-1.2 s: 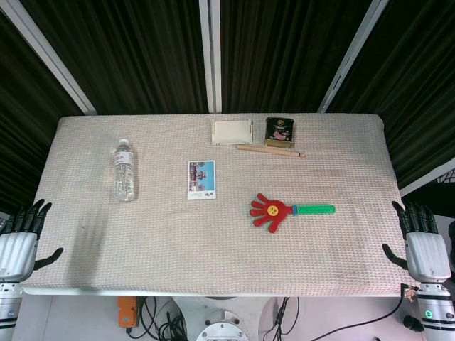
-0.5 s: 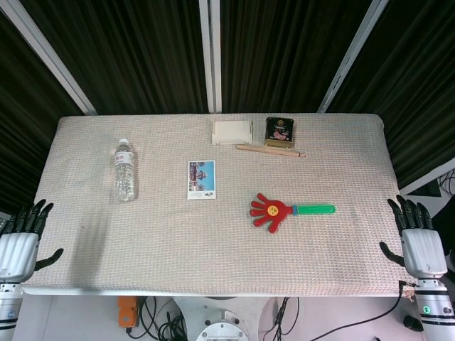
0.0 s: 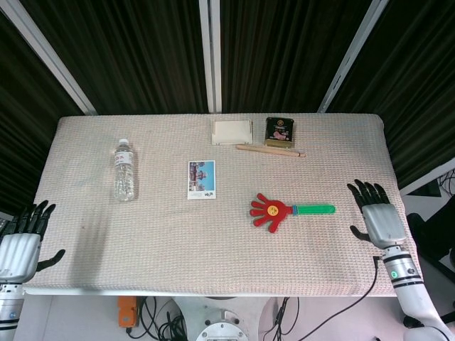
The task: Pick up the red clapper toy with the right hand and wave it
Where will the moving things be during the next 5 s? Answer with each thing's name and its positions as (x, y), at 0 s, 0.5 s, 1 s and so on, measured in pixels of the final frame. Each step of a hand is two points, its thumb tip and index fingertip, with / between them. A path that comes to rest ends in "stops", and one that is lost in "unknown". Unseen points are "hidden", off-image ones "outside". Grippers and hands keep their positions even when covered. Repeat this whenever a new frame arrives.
red hand-shaped clapper toy with green handle: (289, 211) (289, 211) (289, 211) (287, 210) (288, 211) (288, 210) (284, 206) (280, 198) (285, 183) (292, 180) (297, 196)
right robot hand: (351, 227)/(348, 184) (310, 217)/(301, 179) (292, 218)/(284, 186) (287, 216)/(280, 196) (287, 215)/(283, 200) (288, 213)/(285, 202) (283, 209)/(281, 198) (281, 203)/(282, 192) (290, 196)/(293, 179) (299, 195)/(301, 177) (298, 201)/(298, 189)

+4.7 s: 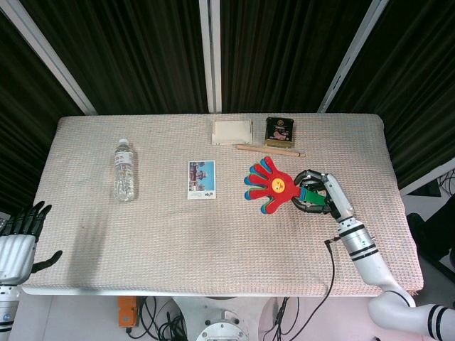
red hand-shaped clapper toy with green handle: (286, 188) (304, 200) (296, 175) (306, 166) (304, 196) (297, 184) (328, 162) (304, 179) (285, 189) (266, 201) (262, 213)
right robot hand: (292, 198)/(294, 183) (302, 204)/(301, 193) (299, 188)/(304, 171) (313, 186)/(314, 165) (301, 200)/(301, 189) (303, 193)/(305, 177) (330, 189)/(335, 160) (309, 191)/(311, 174) (289, 197)/(291, 184) (268, 207)/(268, 196) (266, 220)/(260, 200)

